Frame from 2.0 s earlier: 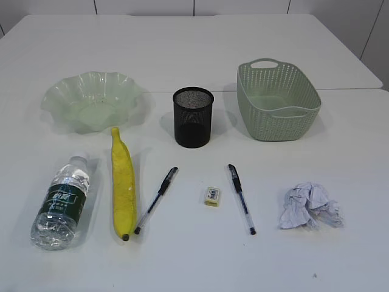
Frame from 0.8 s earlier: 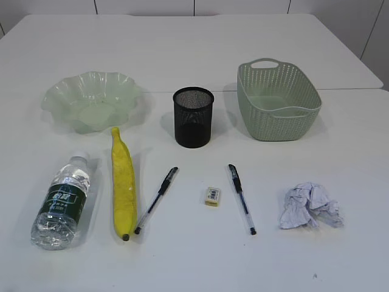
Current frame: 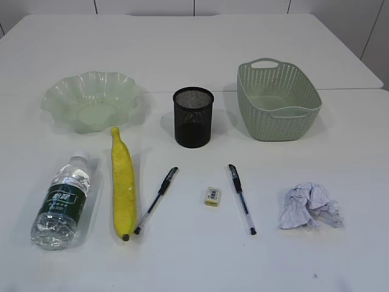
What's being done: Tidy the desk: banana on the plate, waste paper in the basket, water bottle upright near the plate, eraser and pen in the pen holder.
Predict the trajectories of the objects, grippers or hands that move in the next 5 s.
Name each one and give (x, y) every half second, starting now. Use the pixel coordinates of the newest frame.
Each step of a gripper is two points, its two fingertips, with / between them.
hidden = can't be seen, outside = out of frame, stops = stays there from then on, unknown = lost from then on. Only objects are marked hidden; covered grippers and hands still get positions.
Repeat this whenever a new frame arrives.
robot's left gripper: outside outside outside outside outside outside outside (63, 93)/(94, 96) (124, 133)/(153, 131) (97, 133)/(128, 130) (107, 146)/(136, 142)

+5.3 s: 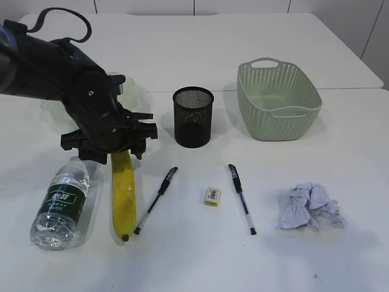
yellow banana: (123, 184) (124, 186) (126, 165) (129, 145) (125, 123) (112, 101) (99, 80) (95, 81) (90, 85) (91, 92) (94, 97)
robot's left gripper: (109, 158)/(137, 153) (116, 168)/(143, 164) (122, 167)/(137, 165) (124, 151)/(138, 149) (120, 69)/(134, 65) (73, 56)/(85, 50) (83, 64)/(92, 56) (80, 73)/(87, 64) (75, 77)/(83, 66) (73, 80)/(83, 67) (70, 73)/(80, 60)

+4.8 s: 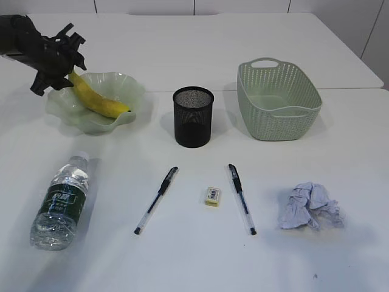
robot's left gripper: (73, 81)/(83, 67) (61, 62)/(74, 51) (36, 65)/(56, 62) (4, 49)/(25, 49) outside outside outside outside outside stops
robot's right gripper: outside outside outside outside outside outside outside outside (350, 180)/(385, 171) (310, 194)/(346, 184) (296, 191)/(331, 180)

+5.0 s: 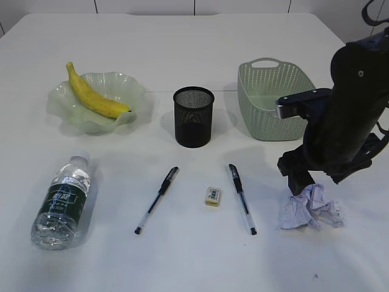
crumpled white paper: (311, 206) (311, 206) (310, 207) (310, 208) (310, 196) (299, 123) (285, 67) (281, 73) (279, 77) (280, 95) (280, 114)
robot's right gripper: (296, 191)/(331, 180) (297, 195)/(332, 185) (298, 206)/(333, 198) (307, 204)/(318, 201) (313, 200)/(316, 199) (299, 114)/(302, 113) (287, 61)/(290, 61) (277, 74)/(280, 74) (280, 73)/(290, 73) (276, 73)/(293, 72) (280, 82)/(302, 81)

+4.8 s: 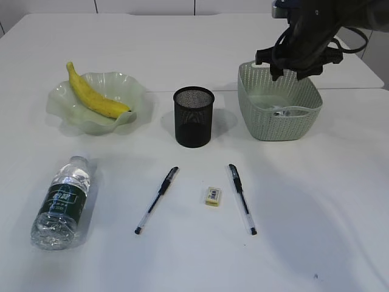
robot's left gripper: outside outside outside outside (16, 152)/(53, 149) (36, 179)/(71, 175) (48, 172)/(82, 167) (47, 186)/(82, 180) (56, 194)/(89, 187) (62, 189)/(88, 183) (64, 188)/(85, 183)
robot's right gripper: (277, 77)/(298, 77) (284, 91)/(307, 89) (307, 104)/(333, 101) (367, 178)/outside (373, 174)/outside (372, 173)/outside (372, 173)/outside (372, 173)/outside (372, 173)/outside (375, 173)/outside (376, 173)/outside

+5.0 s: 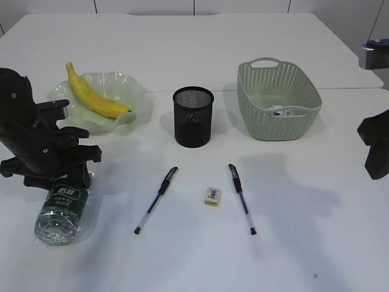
clear water bottle with green label: (65, 198) (61, 200) (53, 184) (46, 168) (46, 151) (66, 130) (92, 124) (103, 139) (108, 142) (112, 140) (111, 141)
robot's left gripper: (64, 188)/(85, 183) (61, 191)/(83, 187) (54, 167)/(76, 167) (30, 167)/(53, 167) (40, 128)/(62, 129) (53, 122)/(73, 123) (90, 110)/(108, 113) (95, 136)/(112, 141) (102, 131)/(119, 135) (108, 132)/(124, 136) (104, 137)/(120, 141)

